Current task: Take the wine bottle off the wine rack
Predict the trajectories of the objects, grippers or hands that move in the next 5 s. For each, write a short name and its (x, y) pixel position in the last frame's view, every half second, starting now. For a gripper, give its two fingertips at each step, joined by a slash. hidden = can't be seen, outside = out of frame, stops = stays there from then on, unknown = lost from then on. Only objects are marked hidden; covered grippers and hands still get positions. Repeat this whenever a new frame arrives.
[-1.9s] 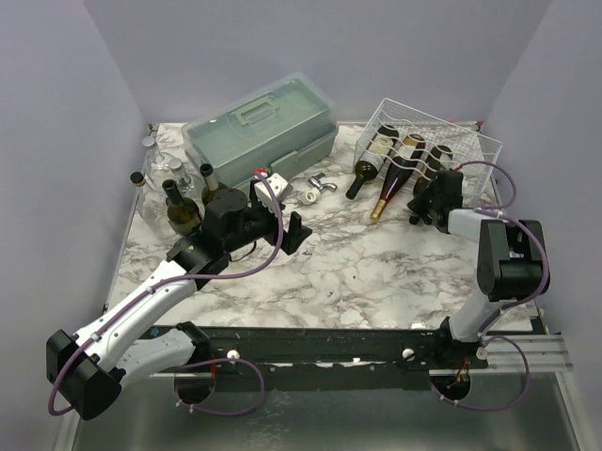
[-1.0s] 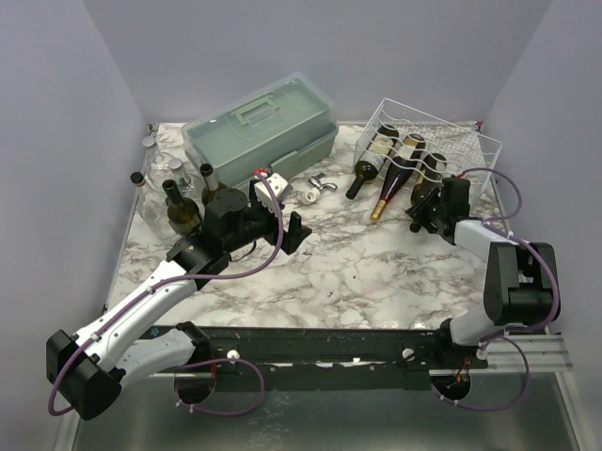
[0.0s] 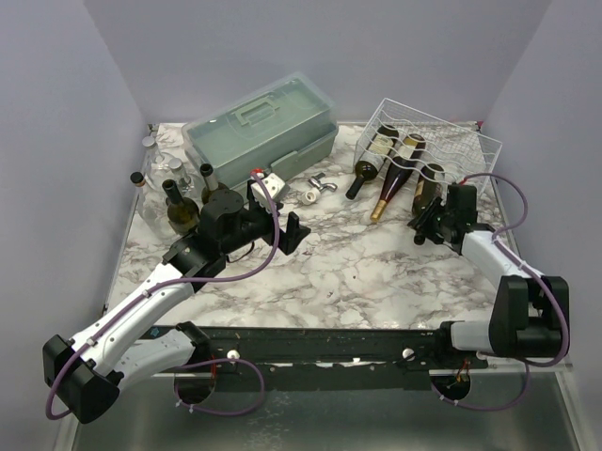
green wine bottle with brown label: (426, 201) (426, 207) (426, 212) (425, 217) (424, 219) (422, 221) (415, 216) (398, 214) (376, 215) (353, 215) (344, 221)
robot's left gripper: (284, 205)/(310, 229) (285, 205)/(310, 229) (284, 205)/(310, 229) (284, 205)/(309, 228) (284, 206)/(309, 230) (290, 211)/(313, 238) (302, 221)/(319, 254) (309, 233)/(321, 271) (313, 239)/(321, 279) (314, 245)/(320, 286) (316, 241)/(325, 280)
robot's right gripper: (411, 224)/(419, 229) (412, 231)/(420, 236) (412, 236)/(419, 241) (411, 242)/(419, 247) (411, 246)/(419, 251) (410, 251)/(418, 255) (409, 244)/(417, 248) (401, 242)/(409, 245) (385, 237)/(392, 237) (372, 244)/(378, 240) (369, 254)/(374, 248)

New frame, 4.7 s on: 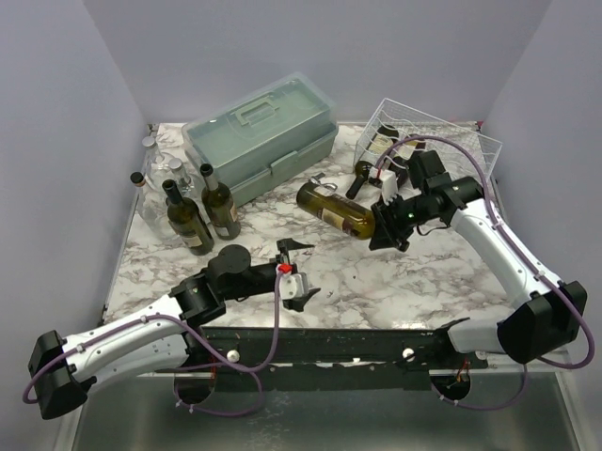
green wine bottle with brown label: (344, 215) (343, 226) (342, 236) (341, 245) (341, 249) (340, 252) (340, 254) (338, 256) (334, 260) (330, 263) (328, 265)
robot's left gripper: (314, 247)/(321, 287) (320, 238)/(329, 275) (333, 230)/(338, 265) (337, 229)/(339, 265) (346, 235)/(345, 271) (349, 236)/(347, 271) (346, 240)/(345, 266) (344, 241)/(343, 268) (339, 247)/(339, 274) (337, 249)/(338, 276) (331, 253)/(336, 280)
robot's right gripper: (371, 246)/(376, 241) (369, 258)/(373, 251) (369, 265)/(373, 259) (370, 270)/(374, 263) (370, 273)/(374, 266) (369, 275)/(373, 269) (368, 276)/(372, 270) (367, 277)/(371, 271) (362, 279)/(368, 269) (355, 270)/(365, 254) (360, 243)/(370, 223)

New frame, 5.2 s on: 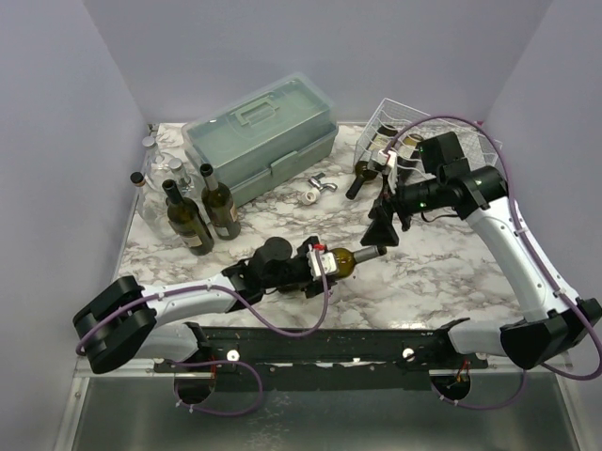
green wine bottle with brown label: (327, 266) (324, 271) (322, 274) (323, 271) (324, 271) (324, 271) (324, 271) (331, 268) (334, 250) (313, 227) (280, 212)
robot's left gripper: (330, 254)/(337, 281) (330, 257)/(341, 282) (324, 261)/(337, 286) (325, 256)/(338, 281) (327, 257)/(340, 282) (327, 257)/(341, 281) (328, 257)/(341, 281) (328, 256)/(343, 281) (316, 245)/(336, 271) (268, 236)/(296, 255) (239, 243)/(268, 258)
robot's right gripper: (361, 242)/(368, 217) (362, 253)/(355, 214) (358, 254)/(350, 216) (353, 252)/(346, 224) (351, 247)/(344, 227) (349, 245)/(344, 230) (346, 242)/(343, 232) (343, 236)/(340, 228) (335, 216)/(334, 208) (307, 192)/(307, 183) (269, 181)/(271, 173)

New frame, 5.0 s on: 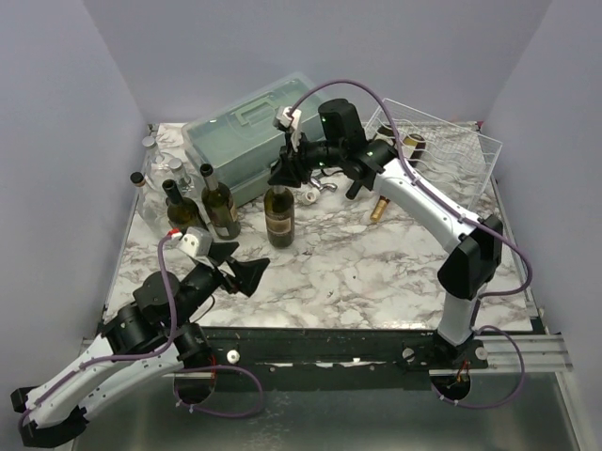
green wine bottle with brown label: (279, 212) (267, 203) (260, 199) stops
robot's left gripper: (238, 243)/(268, 258) (231, 248)/(260, 261) (230, 249)/(259, 261) (232, 250)/(261, 262) (251, 249)/(278, 264) (273, 249)/(299, 264) (287, 245)/(315, 259) (302, 232)/(330, 247) (312, 217)/(340, 230) (326, 196)/(354, 208) (334, 188)/(361, 199)
robot's right gripper: (268, 181)/(271, 173) (248, 165)/(251, 157) (246, 168)/(250, 160) (241, 180)/(253, 153) (269, 183)/(278, 147) (312, 192)/(322, 162) (347, 206)/(359, 182) (361, 214)/(378, 198) (380, 203)/(401, 195) stops

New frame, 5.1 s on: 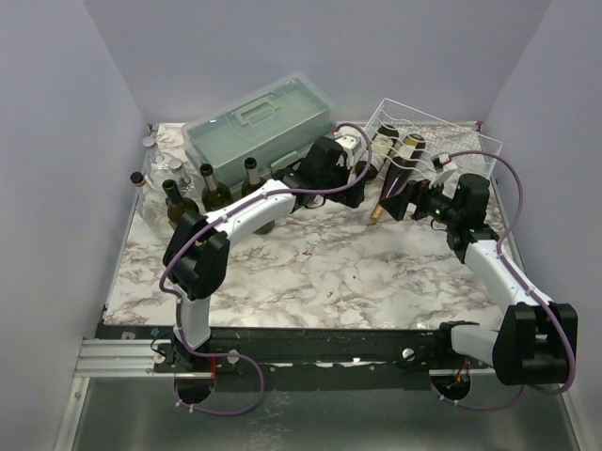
robot's left gripper: (335, 187)/(362, 198) (343, 184)/(369, 192) (347, 182)/(372, 181) (349, 186)/(373, 181) (346, 186)/(370, 184) (335, 187)/(359, 195) (310, 198)/(334, 216) (299, 203)/(323, 226) (294, 206)/(317, 231) stops
robot's right gripper: (382, 201)/(403, 195) (386, 198)/(408, 193) (390, 196)/(412, 192) (392, 195)/(415, 192) (390, 196)/(411, 195) (375, 192)/(389, 193) (350, 184)/(368, 193) (346, 182)/(360, 191) (348, 184)/(357, 191) (349, 185)/(355, 190) (350, 191)/(356, 197)

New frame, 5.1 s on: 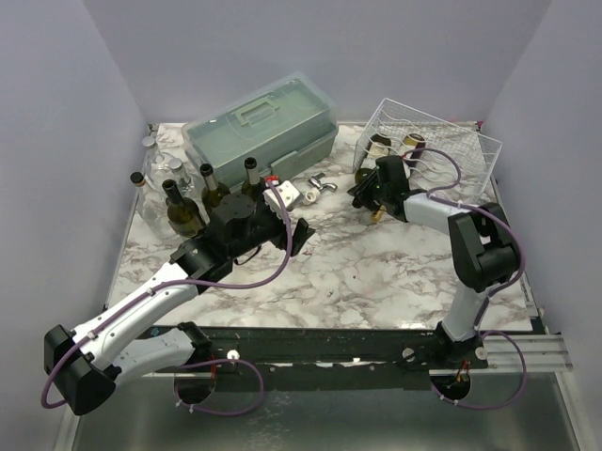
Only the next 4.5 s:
green wine bottle with white label: (370, 169) (369, 177) (370, 186) (364, 192) (355, 205) (351, 201) (353, 214) (350, 229) (344, 235) (338, 242)
robot's left gripper: (291, 204)/(315, 230) (292, 207)/(315, 232) (294, 210)/(316, 236) (305, 221)/(320, 254) (315, 241)/(321, 280) (316, 237)/(320, 275) (331, 224)/(332, 261) (349, 216)/(348, 251) (353, 221)/(351, 253) (347, 230)/(347, 257)
robot's right gripper: (350, 192)/(356, 198) (352, 201)/(358, 207) (357, 214)/(364, 219) (357, 223)/(363, 227) (358, 241)/(365, 243) (364, 238)/(371, 236) (377, 248)/(384, 244) (375, 258)/(381, 253) (371, 263)/(376, 257) (367, 268)/(371, 263)

